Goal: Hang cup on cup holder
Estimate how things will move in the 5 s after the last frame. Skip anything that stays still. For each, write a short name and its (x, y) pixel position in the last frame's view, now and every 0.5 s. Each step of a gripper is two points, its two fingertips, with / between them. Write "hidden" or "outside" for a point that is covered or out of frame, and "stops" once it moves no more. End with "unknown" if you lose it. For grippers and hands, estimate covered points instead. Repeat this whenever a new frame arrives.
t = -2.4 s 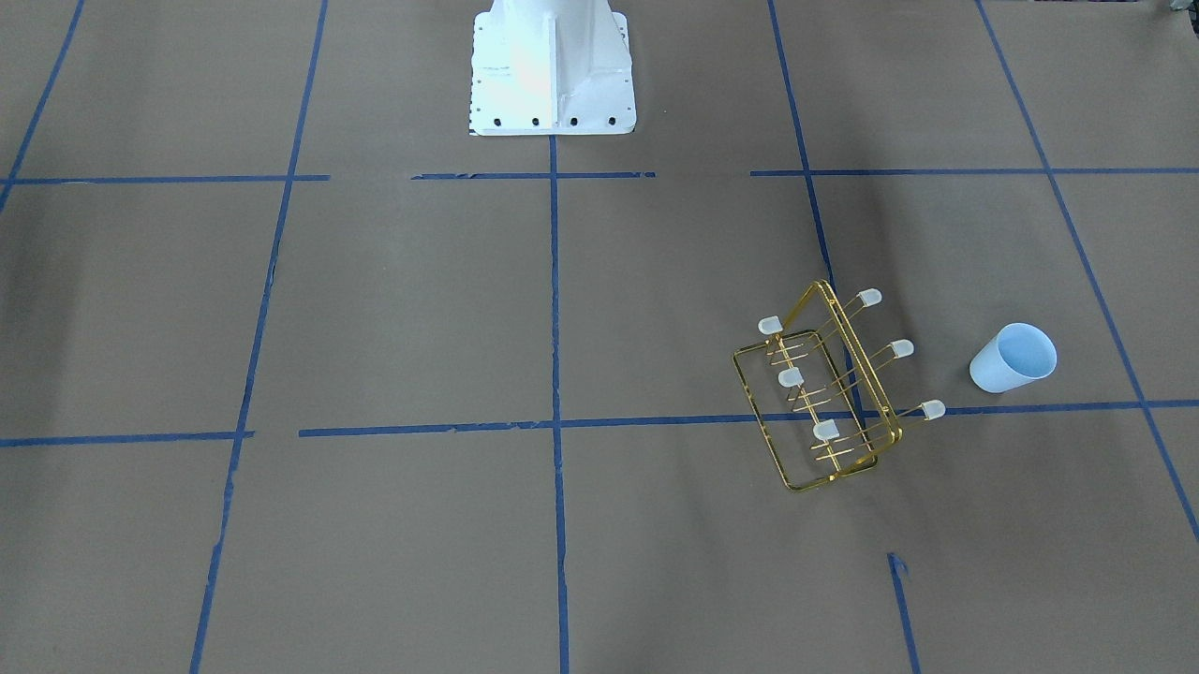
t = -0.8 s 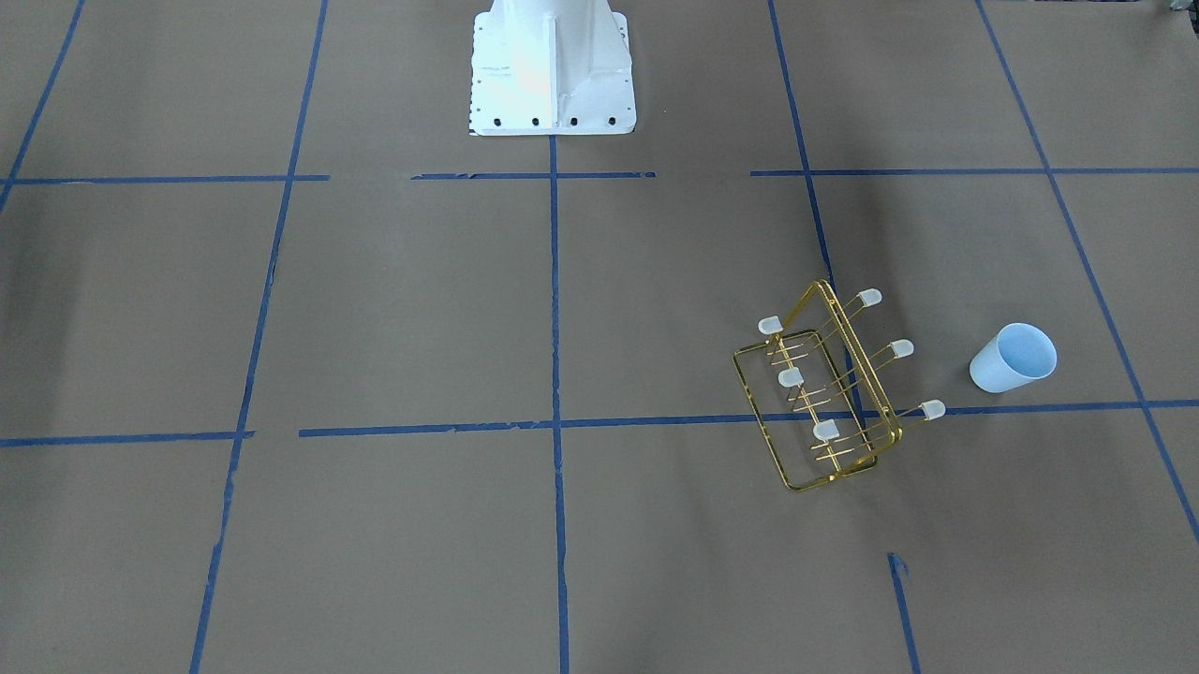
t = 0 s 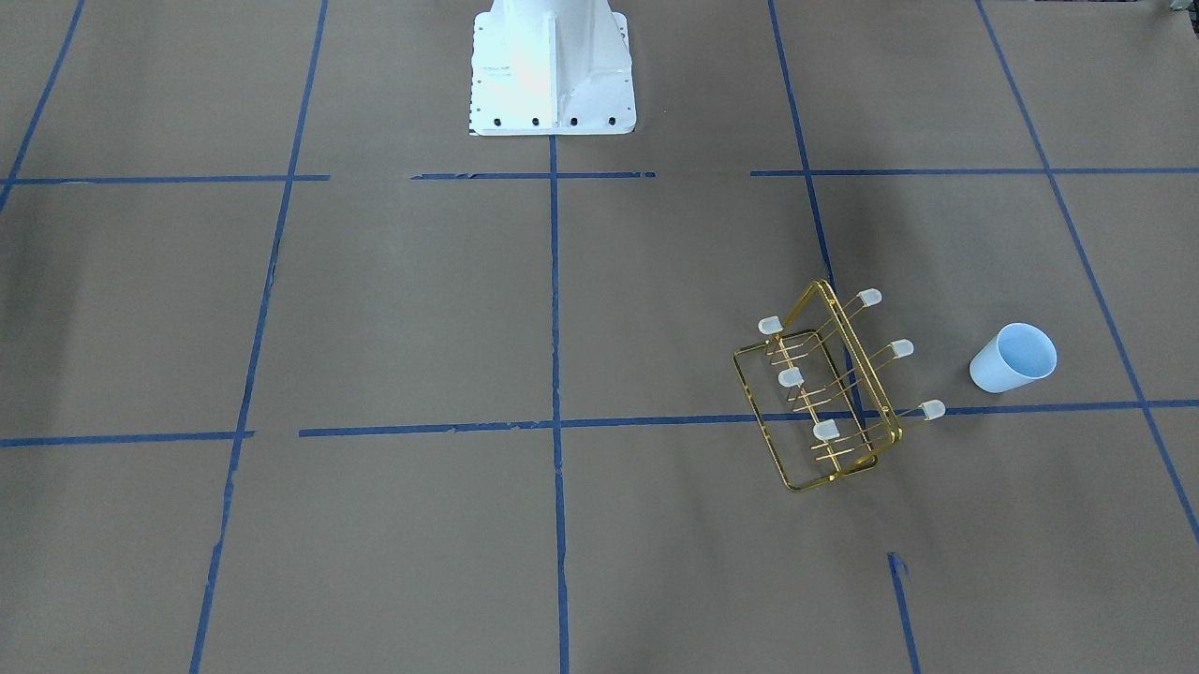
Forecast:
robot's left gripper: outside outside outside outside/(1124, 307) (1129, 301)/(1062, 304) (1087, 291)/(1030, 301) (1071, 292)/(1013, 305) (1059, 304)/(999, 318) (1047, 313)/(987, 327) (1042, 322)/(983, 336) (1042, 329)/(983, 344)

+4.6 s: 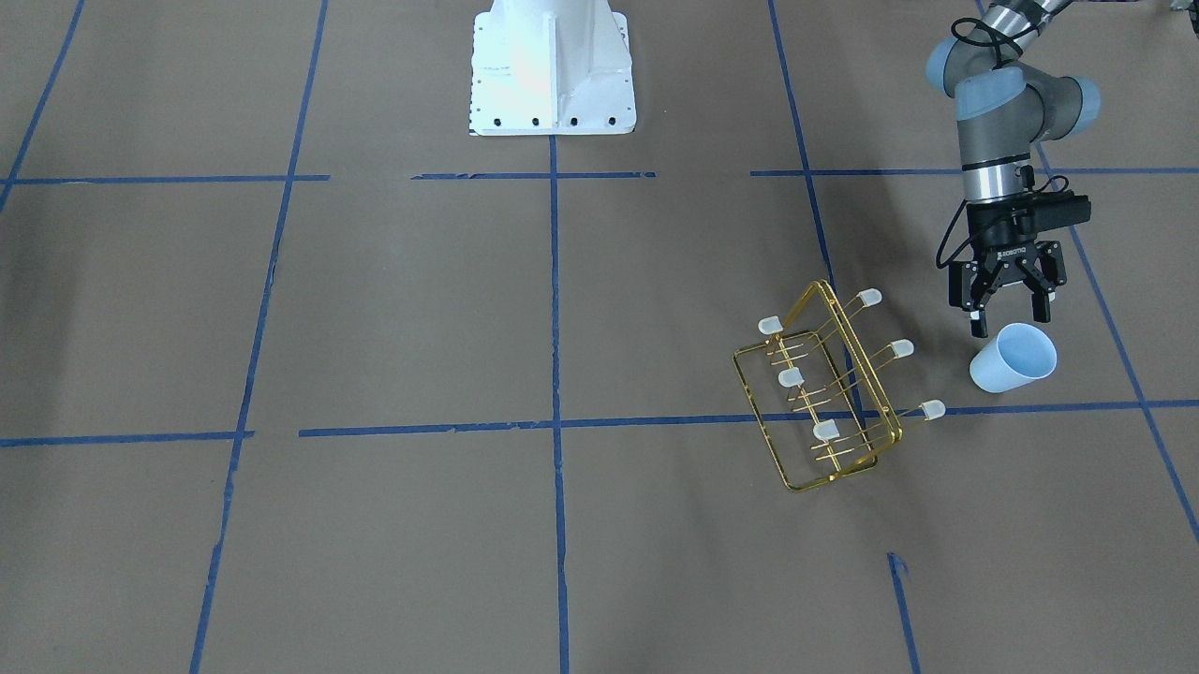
light blue cup: (1012, 358) (1012, 358) (1012, 358) (1017, 361) (1023, 364) (1027, 365) (1030, 366) (1033, 367) (1043, 351) (1055, 328) (1050, 304)
robot's left gripper: (1043, 323)/(984, 338) (1042, 332)/(983, 347) (1041, 346)/(983, 360) (1042, 362)/(986, 377) (1046, 375)/(990, 391) (1040, 378)/(985, 394) (1034, 382)/(985, 395) (1035, 388)/(996, 399) (1036, 386)/(996, 395) (1063, 365)/(1010, 369) (1079, 335)/(1012, 336)

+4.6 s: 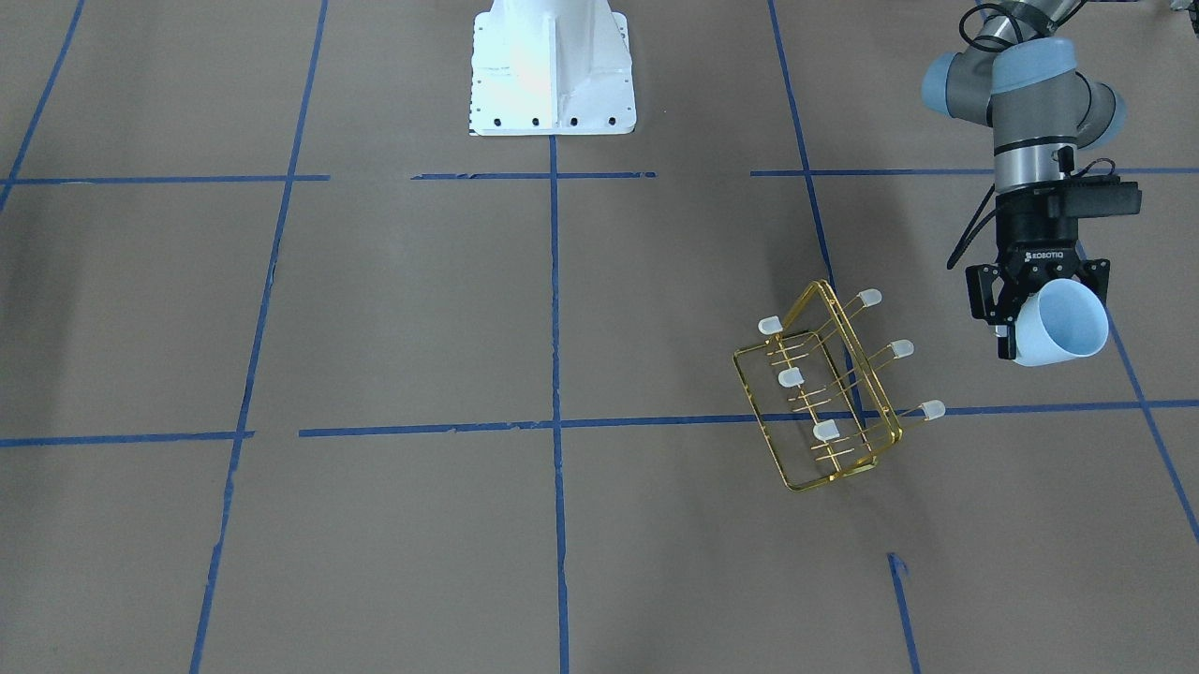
light blue cup: (1058, 322) (1047, 297) (1035, 272) (1029, 263) (1025, 260) (1034, 251) (1042, 243) (1030, 241) (1011, 243) (979, 257) (946, 271)
robot's left gripper: (1068, 358)/(1011, 361) (1082, 327)/(1014, 328) (1080, 309)/(1008, 311) (1053, 304)/(986, 304) (1076, 296)/(1021, 302) (1092, 275)/(1061, 289) (1083, 264)/(1070, 279) (1070, 255)/(1075, 267) (1033, 253)/(1052, 263) (989, 273)/(1015, 280) (961, 289)/(990, 295)

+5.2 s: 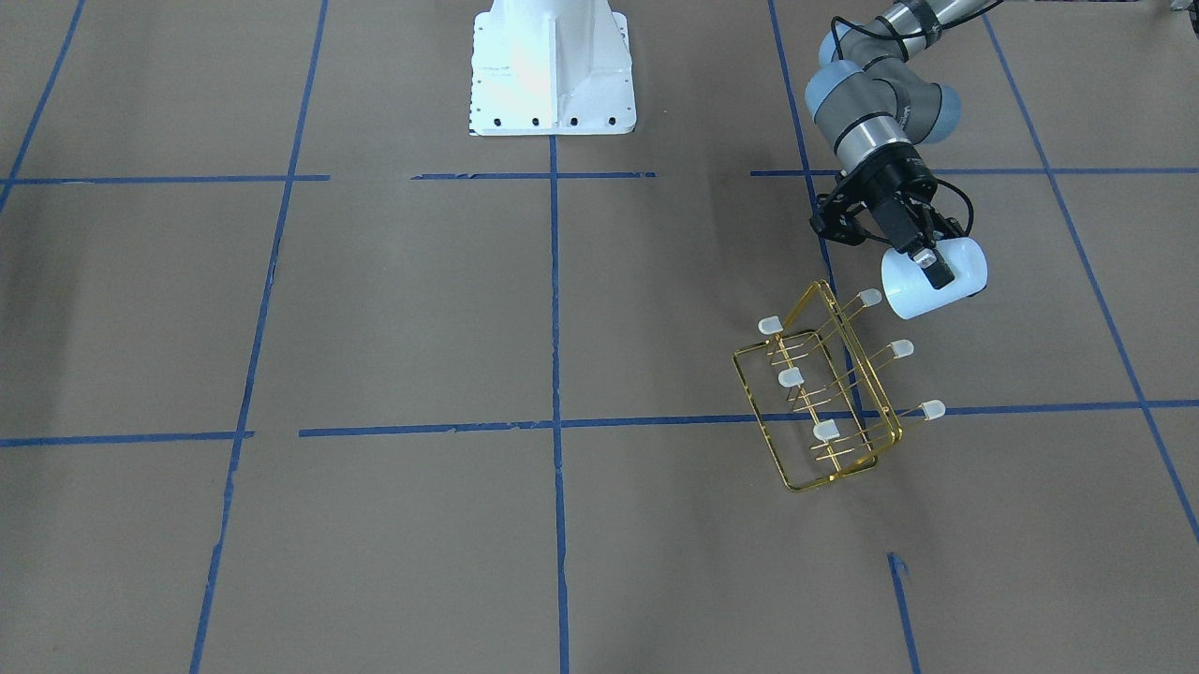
light blue cup: (933, 277) (917, 282) (902, 285) (888, 285) (880, 286) (877, 288) (871, 297) (865, 307) stops
robot's left gripper: (948, 287)/(978, 293) (930, 287)/(962, 293) (910, 297)/(943, 302) (892, 292)/(927, 297) (884, 296)/(919, 301) (883, 297)/(918, 303) (877, 289)/(919, 301) (880, 286)/(923, 299) (922, 251)/(954, 273) (1010, 211)/(996, 256) (1042, 215)/(971, 260)

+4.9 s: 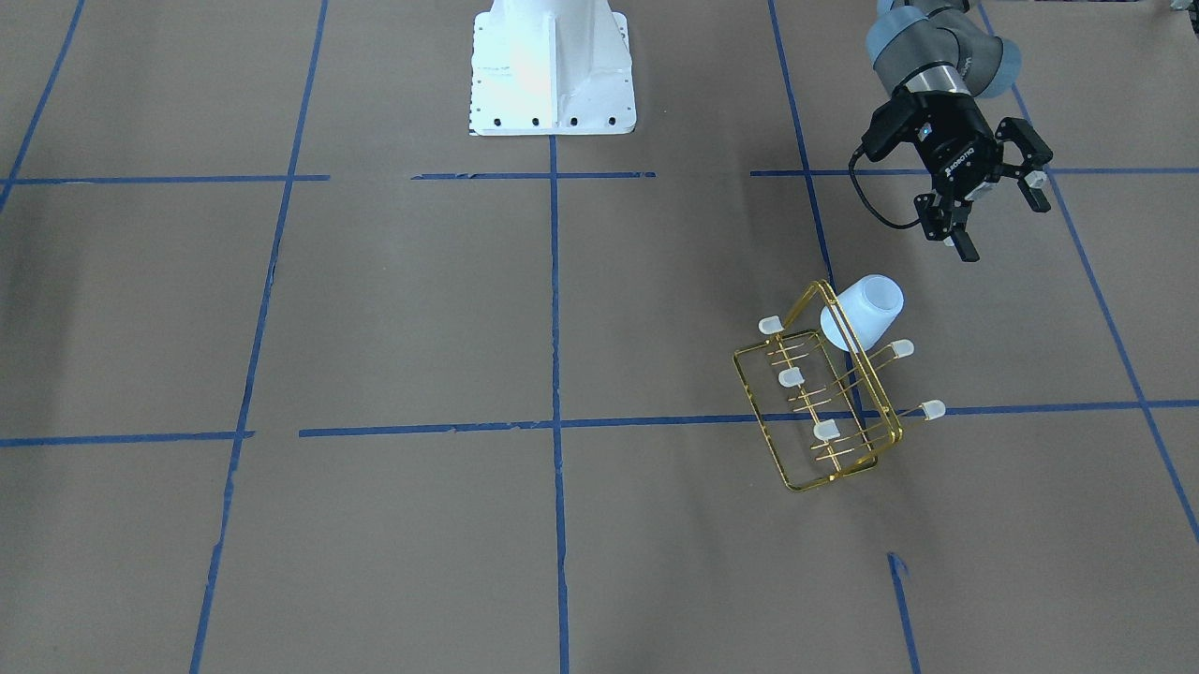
robot's left gripper: (1040, 213)/(976, 260) (1033, 236)/(948, 259) (1002, 259)/(936, 261) (979, 256)/(919, 252) (1038, 255)/(973, 242) outside/(1144, 271) outside outside outside outside outside

